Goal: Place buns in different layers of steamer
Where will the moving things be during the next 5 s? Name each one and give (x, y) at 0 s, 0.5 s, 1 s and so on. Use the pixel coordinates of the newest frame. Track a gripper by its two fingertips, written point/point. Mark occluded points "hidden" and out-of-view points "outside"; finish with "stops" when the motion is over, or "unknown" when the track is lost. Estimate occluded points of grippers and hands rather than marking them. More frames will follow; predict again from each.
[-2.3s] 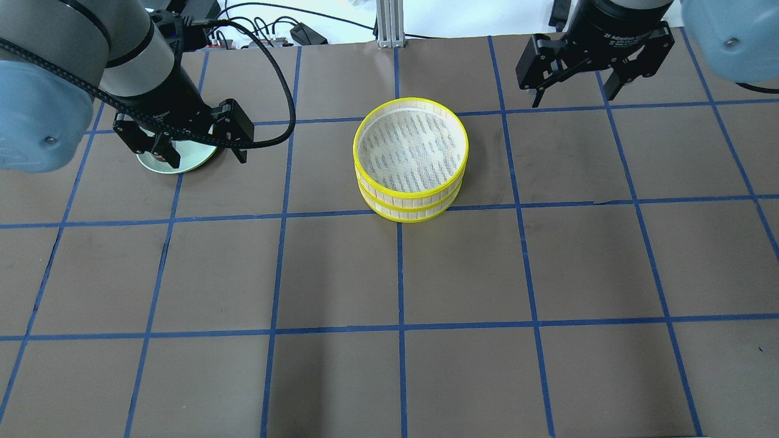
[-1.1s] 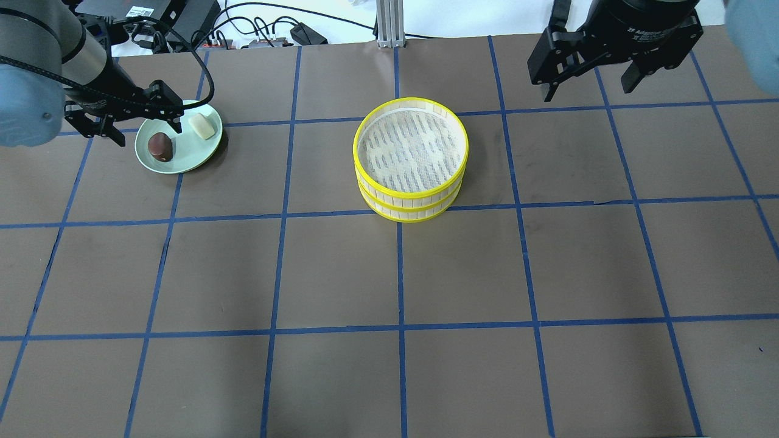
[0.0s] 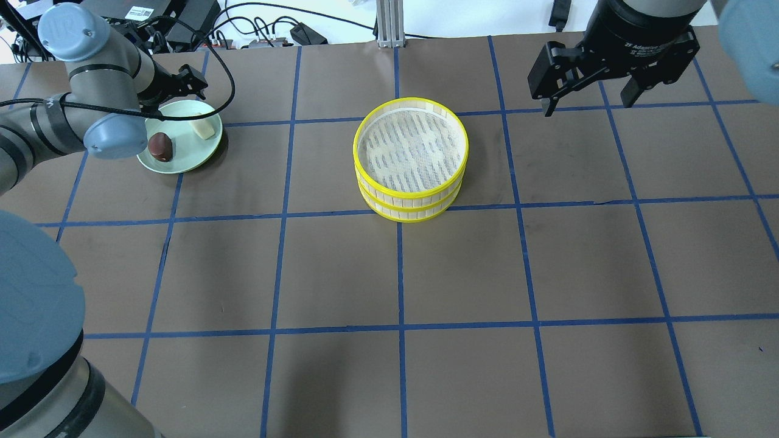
white bun: (202, 125) (202, 125) (202, 125) (202, 125) (200, 128) (194, 123) (201, 117) (224, 116) (256, 115) (268, 113) (271, 115)
robot's left gripper: (165, 116)/(202, 96) (173, 121)/(207, 101) (181, 135)/(213, 115) (181, 136)/(211, 117) (187, 134)/(207, 121) (191, 121)/(195, 119) (187, 114)/(192, 111) (221, 114)/(224, 112) (253, 112)/(256, 109) (265, 110)/(268, 107) (267, 112)/(270, 109)

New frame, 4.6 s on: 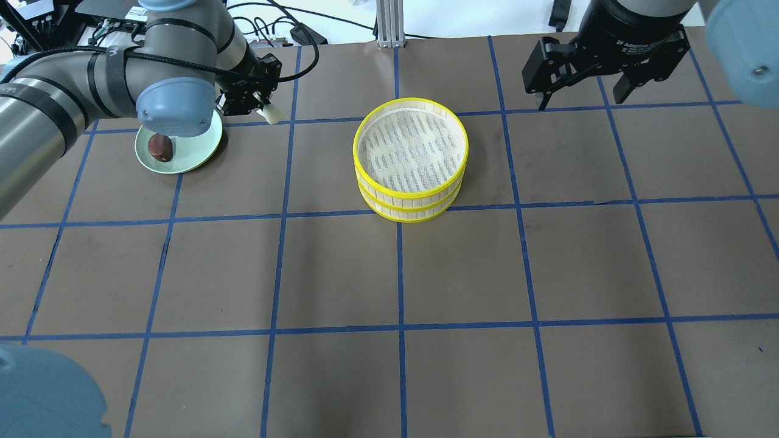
white bun: (269, 113) (271, 117) (268, 129) (265, 139) (266, 144) (267, 150) (268, 153) (268, 151) (272, 149) (285, 149) (328, 150)
yellow-rimmed steamer layer: (410, 152) (410, 152) (410, 152) (410, 152) (410, 152) (410, 152) (410, 152) (410, 152) (410, 151) (431, 140) (519, 126)
robot's left gripper: (266, 110)/(269, 107) (266, 114)/(269, 111) (264, 126)/(267, 124) (264, 139)/(267, 136) (264, 147)/(268, 145) (264, 151)/(268, 148) (265, 151)/(268, 148) (265, 148)/(268, 146) (267, 145)/(271, 142) (278, 145)/(282, 143) (322, 146)/(326, 144)
robot's right gripper: (542, 103)/(612, 98) (542, 103)/(612, 98) (526, 103)/(592, 99) (473, 109)/(527, 110) (443, 129)/(490, 134) (439, 145)/(483, 150) (442, 150)/(482, 154) (455, 154)/(471, 155) (465, 152)/(468, 152) (483, 138)/(487, 138) (579, 116)/(583, 116)

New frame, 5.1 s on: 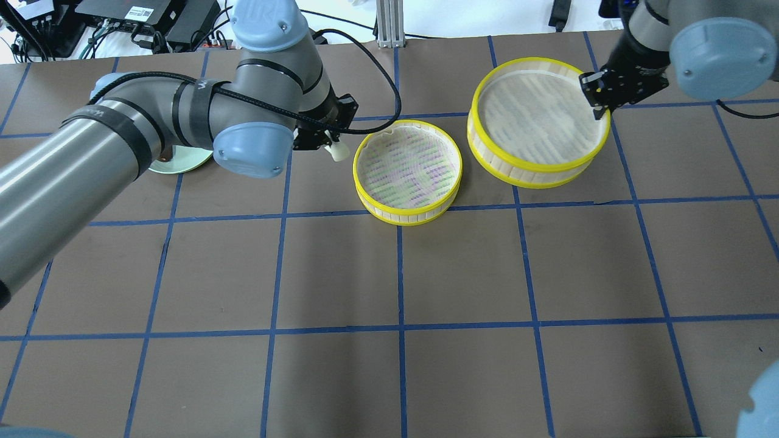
white bun: (337, 150) (385, 156) (407, 163) (407, 170) (412, 175) (407, 178) (403, 179) hidden hidden hidden hidden
yellow-rimmed steamer layer: (539, 123) (564, 129) (577, 133) (577, 133) (577, 132) (571, 130) (529, 125) (437, 132) (409, 145) stops
robot's left gripper: (333, 146)/(337, 143) (388, 148)/(391, 145) (405, 160)/(415, 153) (391, 172)/(424, 151) (395, 173)/(430, 147) (376, 164)/(415, 141) (278, 146)/(321, 126) (173, 143)/(217, 127) (146, 143)/(188, 136) (138, 149)/(172, 149) (138, 156)/(170, 155)
robot's right gripper: (597, 115)/(602, 115) (635, 123)/(640, 123) (635, 126)/(640, 126) (635, 126)/(639, 126) (635, 126)/(639, 126) (634, 125)/(638, 125) (590, 123)/(594, 123) (495, 137)/(499, 138) (461, 154)/(465, 155) stops

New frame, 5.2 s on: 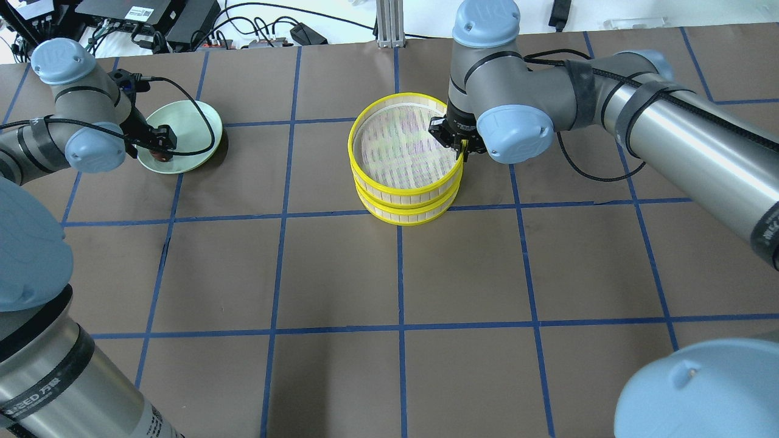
brown bun: (161, 146) (161, 146) (161, 146) hidden hidden hidden hidden hidden (333, 97) (393, 118) (432, 140)
robot's left gripper: (138, 155)/(171, 154) (142, 151)/(173, 150) (148, 153)/(180, 152) (151, 155)/(181, 155) (160, 151)/(169, 151) (151, 130)/(160, 129) (178, 111)/(185, 110) (227, 105)/(233, 104) (320, 97)/(326, 95) (405, 121)/(411, 118) (407, 144)/(435, 134)
robot's right gripper: (461, 156)/(465, 157) (463, 156)/(467, 157) (463, 156)/(467, 157) (463, 160)/(467, 160) (463, 161)/(467, 162) (463, 161)/(467, 162) (453, 158)/(477, 163) (450, 137)/(494, 146) (523, 110)/(580, 114) (567, 109)/(635, 110) (567, 112)/(634, 112)

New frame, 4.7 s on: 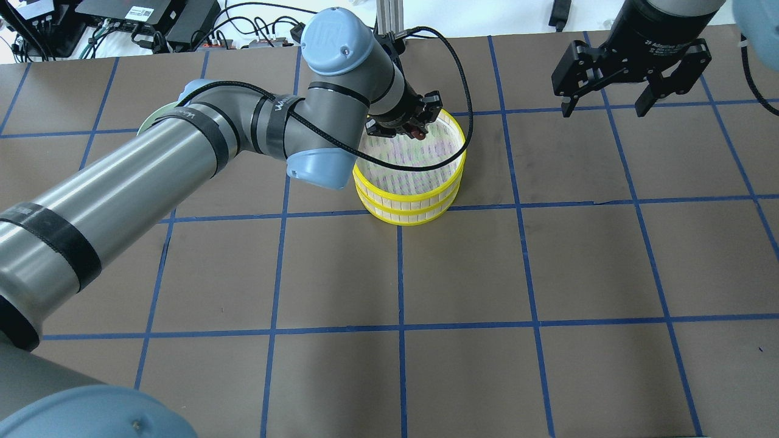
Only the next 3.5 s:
brown bun: (415, 129) (445, 148) stops
robot's left gripper: (416, 132)/(423, 130) (398, 148)/(438, 133) (355, 149)/(401, 137) (250, 136)/(301, 123) (173, 141)/(230, 124) (140, 157)/(204, 147) (141, 172)/(206, 165) (142, 179)/(207, 172)
robot's right gripper: (568, 111)/(635, 112) (566, 112)/(632, 112) (563, 110)/(629, 111) (518, 111)/(580, 114) (472, 127)/(527, 135) (455, 144)/(505, 156) (444, 154)/(492, 166) (449, 140)/(499, 148)

